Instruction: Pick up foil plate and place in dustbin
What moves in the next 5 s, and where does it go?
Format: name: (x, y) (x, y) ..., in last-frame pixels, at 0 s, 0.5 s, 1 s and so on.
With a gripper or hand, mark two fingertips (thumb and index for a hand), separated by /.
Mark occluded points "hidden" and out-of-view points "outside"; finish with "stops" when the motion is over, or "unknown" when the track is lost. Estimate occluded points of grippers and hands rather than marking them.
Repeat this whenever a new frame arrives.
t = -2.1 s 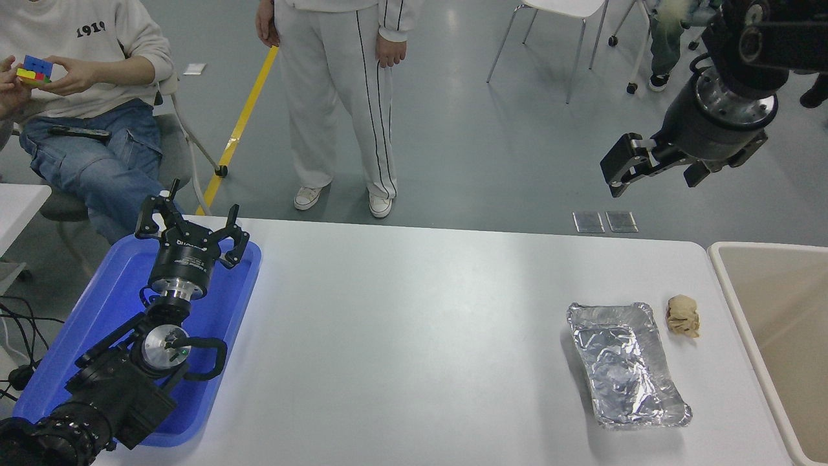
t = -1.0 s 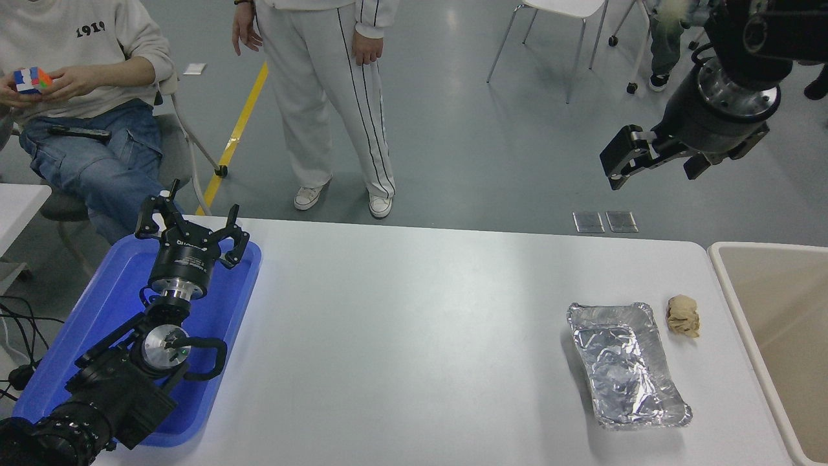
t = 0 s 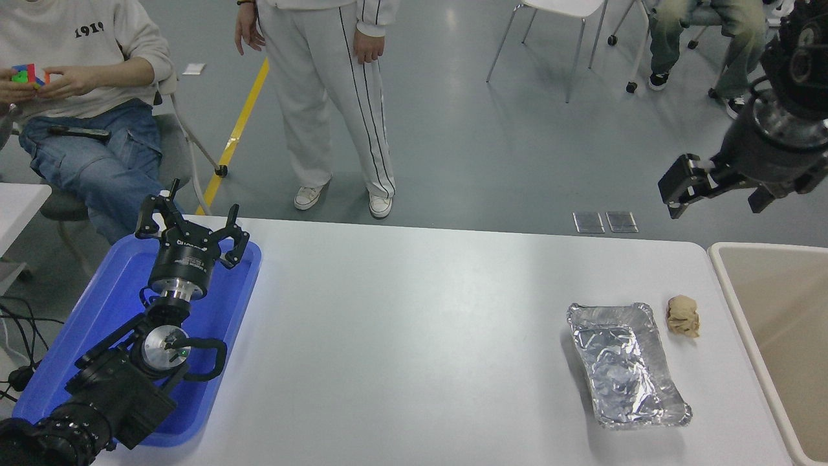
aluminium foil tray: (626, 365) (626, 365) (626, 365) (626, 365) (627, 365) (628, 367) (626, 364) (646, 322) (673, 226) (700, 170) (756, 183)
colourful puzzle cube: (30, 75) (35, 76) (34, 75) (34, 76) (37, 71) (48, 69) (87, 69) (70, 121) (80, 123) stops
seated person's left hand (as seen in image): (13, 71)/(34, 85) (18, 57)/(29, 73) (11, 63)/(29, 83) (12, 72)/(26, 94) (6, 61)/(28, 77) (14, 77)/(29, 91) (57, 141)/(56, 153) (60, 137)/(61, 148) (75, 112)/(77, 123) stops
seated person's right hand (as seen in image): (44, 70)/(36, 88) (43, 63)/(45, 89) (45, 64)/(44, 86) (46, 67)/(42, 87) (46, 60)/(42, 87) (62, 61)/(48, 84) (102, 65)/(77, 82) (74, 110)/(69, 135) (81, 110)/(74, 138) stops
standing person's left hand (as seen in image): (259, 39)/(260, 49) (260, 39)/(261, 50) (260, 40)/(261, 50) (260, 42)/(261, 51) (258, 43)/(261, 53) (253, 44)/(258, 54) (242, 41)/(245, 52) (235, 40)/(237, 52) outside (241, 14)/(232, 20) (310, 49)/(297, 62)
standing person's right hand (as seen in image): (354, 53)/(361, 63) (356, 52)/(362, 63) (354, 51)/(360, 61) (353, 50)/(358, 60) (349, 52)/(355, 62) (345, 51)/(351, 61) (334, 52)/(341, 62) (325, 50)/(331, 60) (321, 46)/(327, 57) (323, 41)/(327, 53) (316, 2)/(317, 15)
robot's right gripper: (681, 212)/(758, 206) (685, 310)/(756, 311) (651, 359)/(705, 355) (641, 378)/(688, 375) (659, 375)/(684, 374) (665, 383)/(665, 383) (663, 384)/(663, 384) (691, 354)/(691, 354) (725, 247)/(725, 247) (750, 185)/(750, 185) (818, 204)/(818, 204)

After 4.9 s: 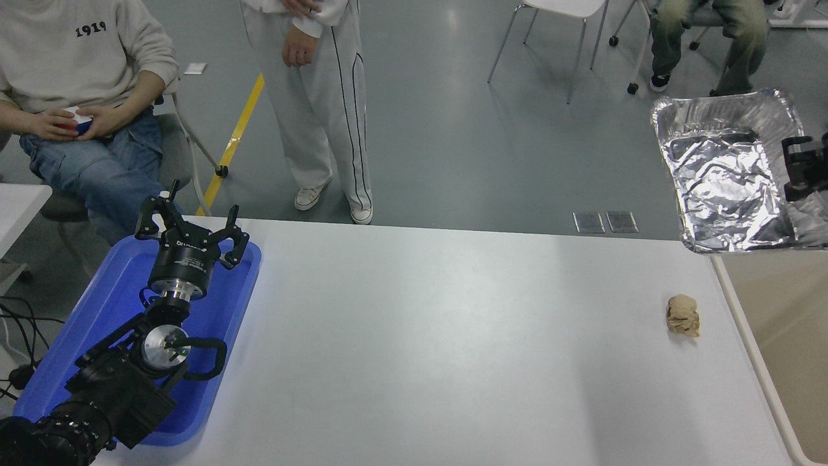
aluminium foil tray: (739, 172) (824, 228) hidden hidden (825, 356) (823, 343) (821, 336) (820, 334) hidden hidden hidden
colourful puzzle cube: (80, 123) (80, 123) (80, 123) (80, 123) (80, 123) (81, 123) (90, 124) (138, 117) (225, 65) (233, 56) (193, 112)
seated person's left hand (as seen in image): (72, 113)/(76, 123) (70, 114)/(74, 124) (71, 114)/(75, 124) (71, 114)/(75, 124) (71, 114)/(75, 124) (71, 113)/(75, 123) (77, 115)/(79, 125) (94, 126)/(94, 137) stops
seated person's right hand (as seen in image): (79, 110)/(75, 138) (76, 111)/(74, 140) (78, 111)/(76, 140) (78, 111)/(76, 140) (78, 111)/(76, 140) (79, 110)/(81, 139) (91, 109)/(99, 138) (139, 101)/(149, 129) (221, 50)/(229, 80) (227, 44)/(239, 70) (185, 98)/(204, 121)
standing person's left hand (as seen in image): (312, 52)/(299, 65) (302, 40)/(290, 51) (297, 43)/(286, 53) (283, 42)/(272, 53) (278, 41)/(268, 52) (277, 42)/(267, 52) (276, 43)/(265, 54) (276, 45)/(266, 55) (280, 44)/(269, 55) (287, 43)/(276, 53) (290, 42)/(279, 52)
standing person's right hand (as seen in image): (312, 3)/(313, 16) (332, 1)/(331, 10) (321, 1)/(321, 10) (303, 1)/(303, 9) (291, 1)/(291, 7) (287, 1)/(287, 6) (285, 1)/(285, 7) (286, 1)/(286, 9) (291, 1)/(291, 8) (299, 1)/(299, 9) (301, 1)/(301, 8)
robot's right gripper: (800, 195)/(800, 195) outside outside outside outside outside outside outside outside outside (806, 357)/outside

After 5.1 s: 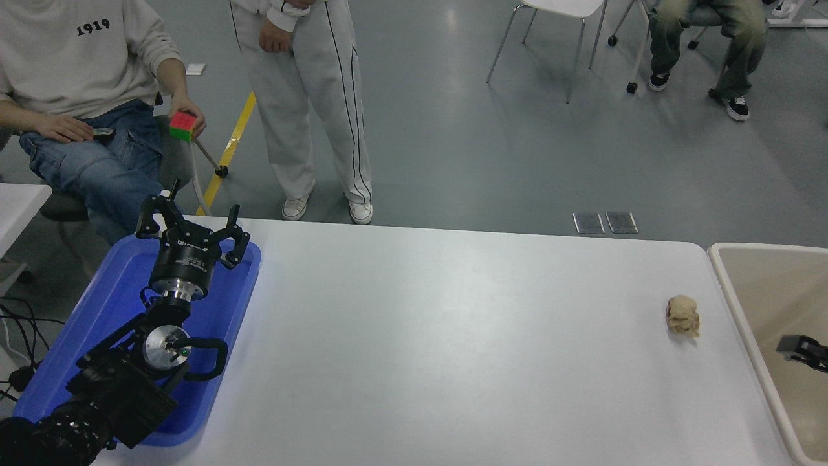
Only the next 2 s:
colourful puzzle cube: (184, 126) (99, 120) (105, 124) (108, 123) (102, 117)
seated person's left hand (as seen in image): (92, 128)/(91, 138) (86, 126)/(89, 139) (87, 124)/(89, 137) (88, 118)/(92, 133) (86, 106)/(86, 118)
seated person's right hand (as seen in image): (175, 111)/(195, 133) (109, 112)/(105, 137) (115, 118)/(110, 142) (119, 115)/(115, 141) (112, 106)/(112, 131)
standing person's left hand (as seen in image): (290, 41)/(279, 52) (293, 42)/(283, 52) (299, 43)/(289, 54) (317, 47)/(306, 57) (321, 49)/(311, 59)
standing person's right hand (as seen in image): (301, 1)/(301, 8) (306, 1)/(306, 8) (315, 2)/(315, 11) (334, 3)/(334, 13) (340, 4)/(340, 15)
robot's right gripper: (796, 359)/outside (750, 365)/(824, 391) (687, 306)/(759, 316) (647, 247)/(720, 246) (621, 234)/(692, 228)

